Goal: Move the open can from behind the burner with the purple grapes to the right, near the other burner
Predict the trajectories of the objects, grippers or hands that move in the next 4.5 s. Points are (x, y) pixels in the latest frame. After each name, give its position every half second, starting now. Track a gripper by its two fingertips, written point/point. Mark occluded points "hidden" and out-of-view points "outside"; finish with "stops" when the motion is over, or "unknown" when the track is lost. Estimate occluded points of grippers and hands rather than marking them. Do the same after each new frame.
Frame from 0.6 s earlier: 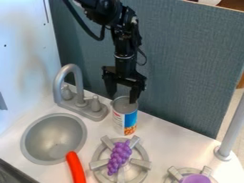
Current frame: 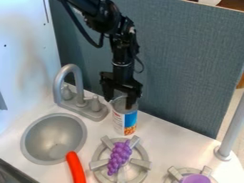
open can with blue and white label: (125, 116) (125, 116) (125, 116) (125, 116) (125, 116) (138, 121) (163, 132) (176, 140) stops
black robot gripper: (108, 101)/(128, 109) (107, 100)/(127, 108) (106, 99)/(125, 106) (100, 101)/(120, 107) (102, 105)/(121, 110) (115, 112)/(134, 116) (142, 125)/(162, 130) (157, 128)/(179, 132) (151, 127)/(174, 133) (144, 127)/(169, 135)

